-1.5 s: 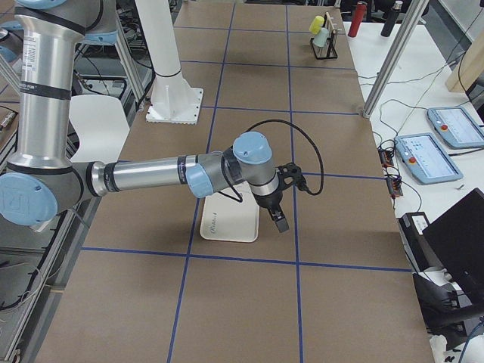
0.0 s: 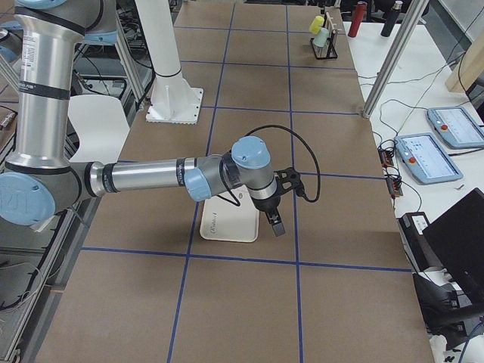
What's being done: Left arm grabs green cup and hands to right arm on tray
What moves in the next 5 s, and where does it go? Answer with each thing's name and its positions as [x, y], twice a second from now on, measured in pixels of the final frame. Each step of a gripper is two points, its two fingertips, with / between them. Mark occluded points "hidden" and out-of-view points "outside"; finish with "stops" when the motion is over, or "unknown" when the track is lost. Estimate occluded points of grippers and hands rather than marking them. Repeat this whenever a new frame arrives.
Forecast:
robot's left gripper: [328, 8]/[322, 15] [326, 20]/[320, 27] [326, 24]/[321, 30] [326, 25]/[320, 32] [325, 29]/[319, 36] stops

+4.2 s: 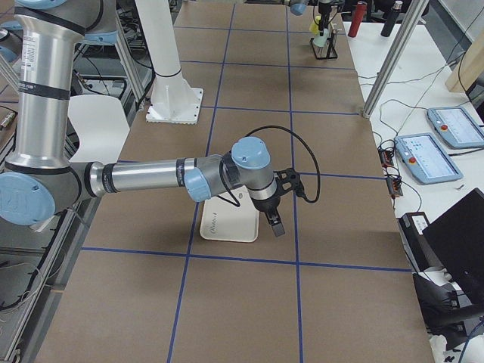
pale green cup: [321, 37] [321, 37] [321, 37] [321, 37] [324, 32] [325, 26] [324, 16] [322, 9] [319, 5] [309, 6] [298, 7]
robot's left gripper: [324, 30]/[320, 36] [324, 31]/[320, 37] [323, 31]/[320, 37] [324, 31]/[321, 36] [326, 27]/[323, 32] [326, 20]/[323, 24] [324, 9]/[321, 12] [324, 3]/[322, 4] outside outside [300, 1]/outside
robot's right gripper: [270, 211]/[280, 233] [270, 211]/[280, 233] [270, 211]/[279, 234] [270, 211]/[280, 233] [270, 211]/[280, 233] [270, 211]/[280, 233] [270, 210]/[280, 233] [269, 201]/[278, 224] [275, 177]/[280, 202] [282, 136]/[284, 162] [289, 106]/[290, 134]

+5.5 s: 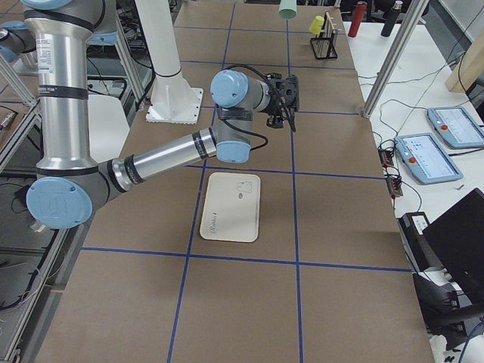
pale green cup: [287, 8] [270, 12] [264, 14] [259, 15] [256, 16] [256, 17] [255, 17] [253, 16] stops
robot's left gripper: [287, 4]/outside [268, 12]/[273, 2] [262, 11]/[267, 1] [256, 15]/[262, 4] [255, 16]/[261, 6] [255, 17]/[260, 7] [252, 18]/[257, 7] [249, 17]/[254, 6] stops
robot's right gripper: [285, 90]/[286, 118] [281, 69]/[282, 98] [273, 52]/[276, 80] [265, 35]/[267, 60] [256, 15]/[258, 38] [252, 7]/[254, 30] [251, 4]/[252, 26] [251, 3]/[252, 23] [251, 4]/[253, 21] stops

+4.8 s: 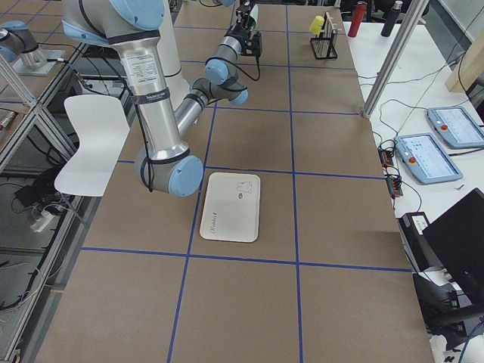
pale green cup: [250, 14] [249, 14] [251, 16] [253, 19] [257, 28] [273, 61] [289, 93] [302, 126] [305, 158] [300, 178] [285, 185]
robot's left gripper: [247, 17]/[252, 6] [246, 17]/[252, 6] [246, 17]/[251, 4] [245, 16]/outside [247, 18]/[250, 2] [264, 22]/[264, 10] [278, 25]/[275, 23] [286, 10]/[282, 16] outside/[277, 1] outside outside
robot's right gripper: [252, 6]/[253, 18] [252, 8]/[253, 17] [252, 10]/[253, 16] [253, 14]/[253, 14] [257, 20]/[257, 21] [280, 42]/[280, 42] [297, 80]/[297, 81] [303, 117]/[303, 118] [304, 148]/[304, 149] [298, 167]/[298, 168] [285, 176]/[285, 177]

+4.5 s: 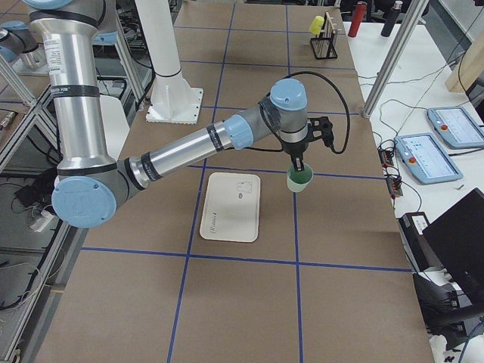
pale green cup: [299, 178] [284, 185] [267, 188] [250, 189] [243, 190] [237, 192] [231, 193] [231, 193] [231, 193] hidden hidden
robot's right gripper: [298, 168]/[298, 168] [284, 176]/[284, 177] [269, 176]/[269, 176] [251, 181]/[251, 182] [238, 186]/[238, 187] [233, 185]/[233, 186] [238, 173]/[236, 185] [248, 169]/[247, 187] [255, 191]/[259, 212] [248, 222]/[252, 247] [237, 234]/[239, 261]

